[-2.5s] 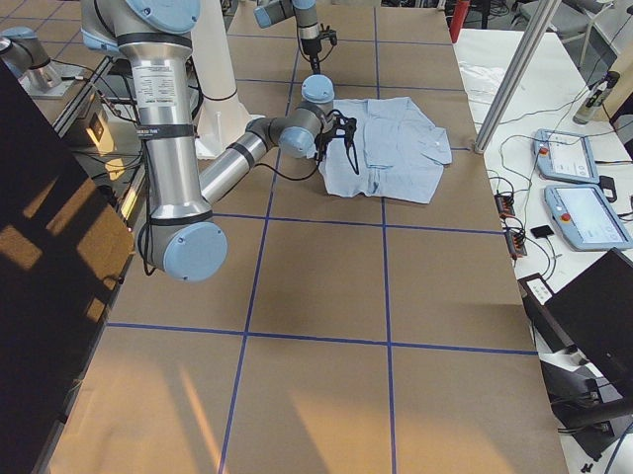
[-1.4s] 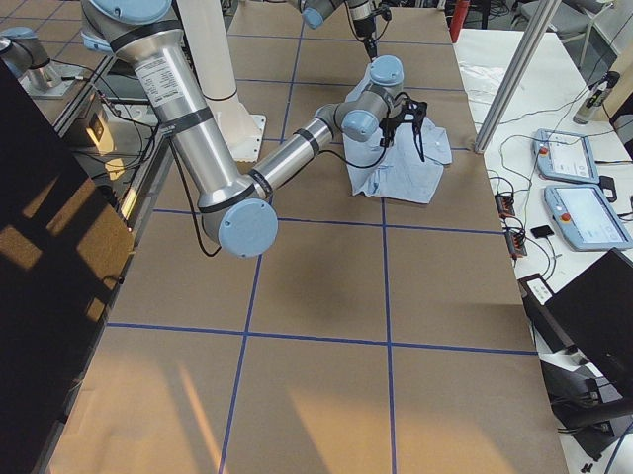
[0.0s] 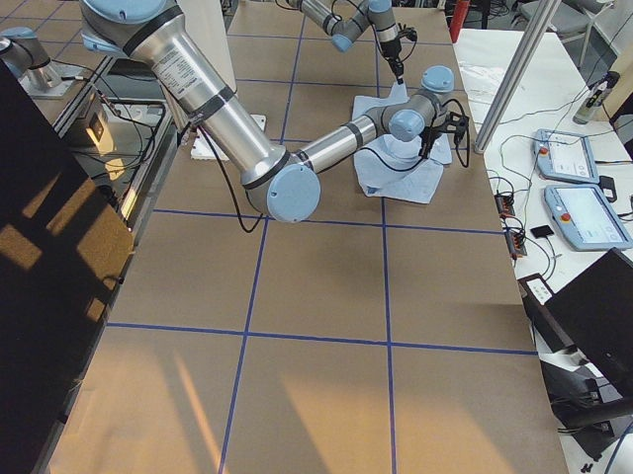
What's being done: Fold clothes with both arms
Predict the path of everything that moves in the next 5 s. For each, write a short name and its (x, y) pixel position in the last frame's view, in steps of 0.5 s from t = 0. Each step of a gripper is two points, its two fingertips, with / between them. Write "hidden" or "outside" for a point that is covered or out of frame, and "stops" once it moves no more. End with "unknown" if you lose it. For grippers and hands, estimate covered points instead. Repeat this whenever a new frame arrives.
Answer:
light blue shirt: (399, 149) (399, 149) (399, 150) (400, 150) (400, 150) (400, 150) (400, 150) (400, 150) (400, 150) (401, 149) (352, 170)
robot's left gripper: (400, 84)/(400, 84) (401, 80)/(404, 83) (402, 68)/(409, 73) (396, 63)/(404, 66) (395, 62)/(403, 65) (395, 61)/(403, 64) (394, 61)/(402, 64) (394, 61)/(402, 64) (394, 61)/(402, 64) (392, 59)/(399, 61) (388, 56)/(396, 59)
robot's right gripper: (425, 157)/(425, 157) (425, 156)/(425, 157) (421, 151)/(417, 167) (381, 163)/(376, 183) (365, 174)/(362, 192) (365, 180)/(363, 194) (367, 182)/(365, 193) (367, 183)/(365, 193) (369, 183)/(369, 183) (347, 179)/(347, 179) (286, 182)/(286, 182)

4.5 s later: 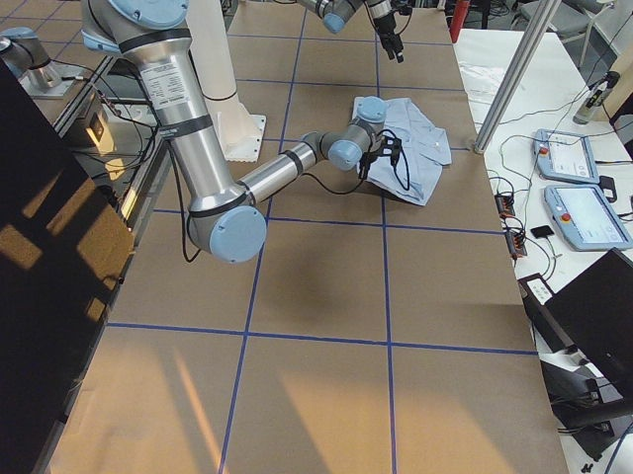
light blue shirt: (401, 149) (352, 170) (316, 185) (300, 188) (300, 188) (300, 188) (300, 188) (300, 188) (301, 187) (319, 175) (338, 163)
robot's left gripper: (392, 59)/(399, 61) (388, 56)/(396, 59) (387, 56)/(395, 58) (375, 68)/(382, 71) (345, 97)/(352, 102) (329, 116)/(335, 122) (329, 120)/(334, 126) (329, 123)/(334, 129) (331, 127)/(333, 130) (339, 121)/(339, 121) (379, 103)/(379, 103)
robot's right gripper: (347, 179)/(347, 179) (286, 182)/(286, 182) (227, 180)/(227, 180) (235, 152)/(234, 166) (289, 126)/(287, 150) (308, 120)/(306, 144) (310, 120)/(308, 145) (310, 121)/(308, 145) stops

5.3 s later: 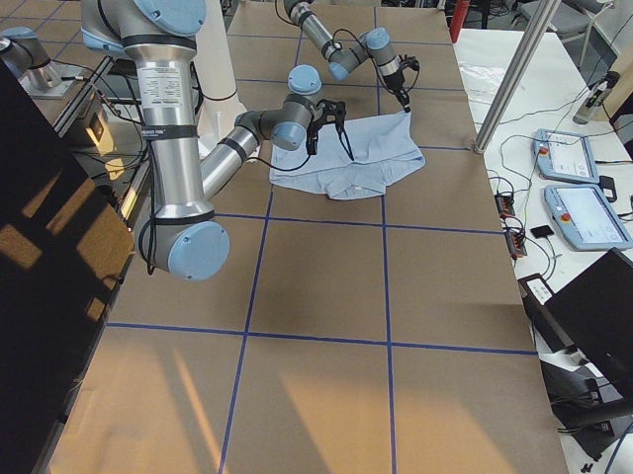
light blue shirt: (349, 156) (356, 154) (362, 151) stops
robot's left gripper: (407, 111)/(407, 111) (428, 108)/(428, 108) (431, 108)/(431, 108) (433, 109)/(433, 109) (431, 102)/(436, 108) (415, 90)/(419, 96) (403, 80)/(406, 85) stops
robot's right gripper: (316, 128)/(314, 152) (321, 127)/(319, 151) (322, 128)/(320, 152) (321, 129)/(319, 152) (322, 123)/(321, 147) (319, 123)/(321, 144) (310, 127)/(317, 143) (310, 135)/(319, 148) (306, 143)/(314, 155) (306, 147)/(315, 159) (312, 153)/(322, 164)

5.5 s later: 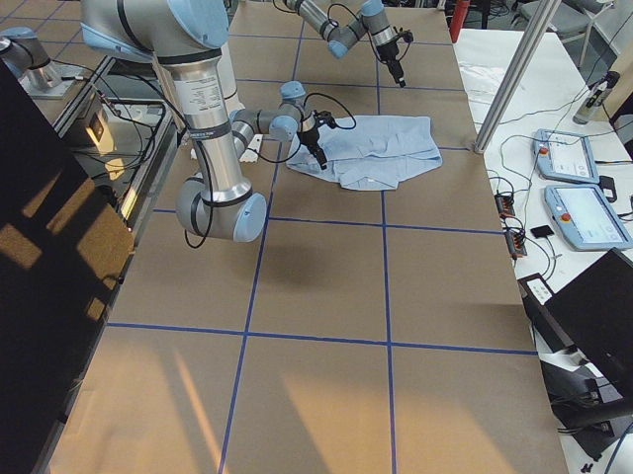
robot's right gripper: (315, 160)/(325, 171) (314, 164)/(324, 177) (313, 160)/(323, 173) (310, 154)/(320, 167) (317, 145)/(327, 158) (328, 140)/(337, 152) (329, 142)/(337, 152) (329, 146)/(333, 151) (327, 146)/(330, 150) (330, 149)/(331, 149) (333, 162)/(333, 162)

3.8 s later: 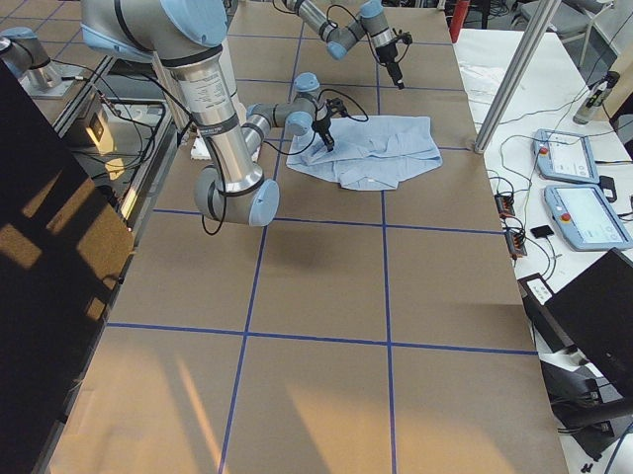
robot's right gripper: (328, 146)/(331, 151) (329, 146)/(329, 146) (332, 158)/(332, 158) (339, 168)/(339, 168) (346, 170)/(348, 174) (357, 135)/(364, 150) (376, 122)/(384, 137) (381, 133)/(386, 141) (378, 140)/(381, 145) (380, 143)/(380, 143) (396, 152)/(396, 152)

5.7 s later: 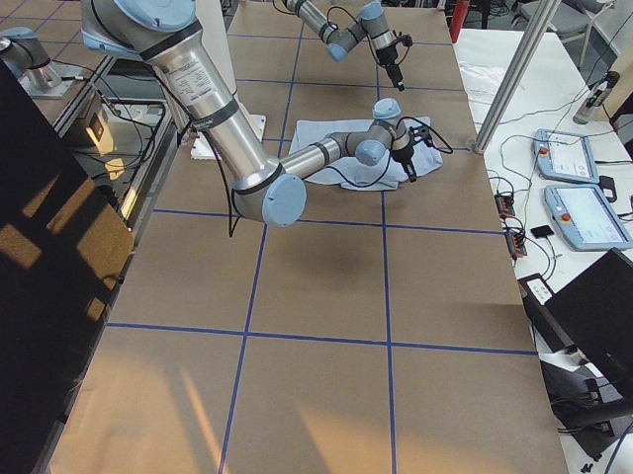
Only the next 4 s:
robot's left gripper: (397, 88)/(401, 91) (396, 87)/(400, 90) (371, 89)/(377, 92) (327, 108)/(333, 111) (306, 117)/(313, 122) (295, 122)/(301, 128) (296, 126)/(298, 127) (301, 121)/(306, 126) (297, 120)/(305, 127)
robot's right gripper: (412, 178)/(413, 181) (407, 161)/(415, 175) (392, 143)/(398, 162) (365, 136)/(368, 155) (349, 131)/(349, 151) (347, 130)/(347, 150) stops

